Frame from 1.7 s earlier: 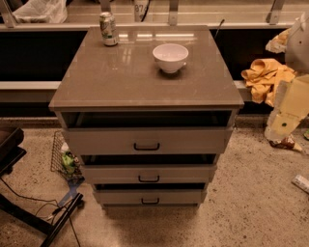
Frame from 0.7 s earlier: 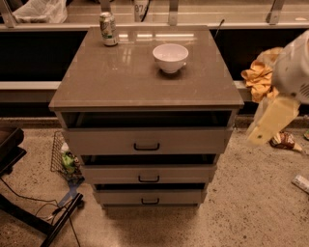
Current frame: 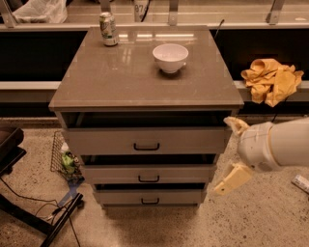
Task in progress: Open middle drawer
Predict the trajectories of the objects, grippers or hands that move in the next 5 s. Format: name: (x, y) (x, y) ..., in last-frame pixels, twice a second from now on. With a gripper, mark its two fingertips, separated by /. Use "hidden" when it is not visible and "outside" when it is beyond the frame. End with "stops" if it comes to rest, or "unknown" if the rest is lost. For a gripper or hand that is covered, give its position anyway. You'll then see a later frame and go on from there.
robot gripper: (225, 119)/(216, 192) (213, 116)/(192, 178) (209, 117)/(183, 175) (208, 120)/(183, 178) (219, 140)/(198, 198) (229, 160)/(214, 220) (221, 167)/(211, 225) (204, 165)/(203, 222) (197, 162)/(193, 215) (187, 157)/(180, 205) (183, 155)/(176, 200)

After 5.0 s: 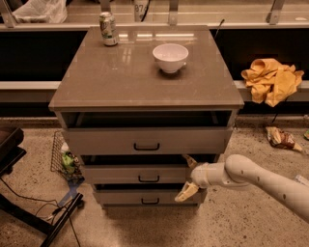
gray drawer with black handle: (149, 172) (149, 172) (148, 173) (148, 175) (148, 176) (148, 177) (148, 179) (148, 181) (148, 182) (148, 184) (148, 185)
robot gripper: (183, 155)/(176, 200) (180, 158)/(173, 193) (176, 164)/(173, 183) (173, 169)/(173, 177) (173, 170)/(172, 179) (174, 174)/(173, 183) (176, 178)/(175, 187) (179, 182)/(178, 190) (181, 185)/(180, 193) (183, 189)/(183, 197) (185, 192)/(185, 200)

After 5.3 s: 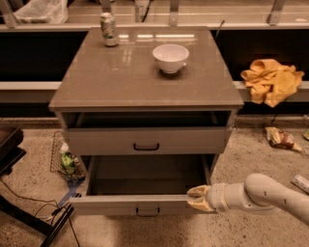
robot gripper: (187, 193)/(187, 202) (195, 208)/(195, 212) (205, 223)/(206, 229) (197, 201)/(197, 205) (191, 189)/(192, 192) (188, 181)/(188, 185) (184, 174)/(184, 178) (183, 174)/(183, 178) (180, 176)/(180, 180) (176, 176)/(177, 180) (175, 177)/(176, 180)

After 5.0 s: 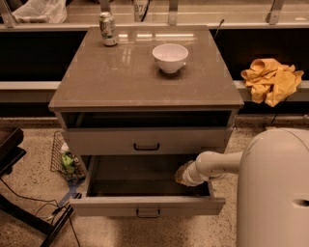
gray drawer with black handle: (148, 187) (148, 188) (148, 193) (148, 197) (148, 204) (148, 205) (148, 208) (148, 210) stops
robot gripper: (175, 177)/(176, 180) (179, 185)/(179, 189) (183, 195)/(183, 199) (187, 203)/(187, 207) (191, 209)/(191, 213) (192, 215)/(193, 219) (195, 225)/(195, 230) (196, 235)/(196, 240) (196, 239)/(196, 244) (196, 237)/(196, 245) (199, 224)/(196, 245)

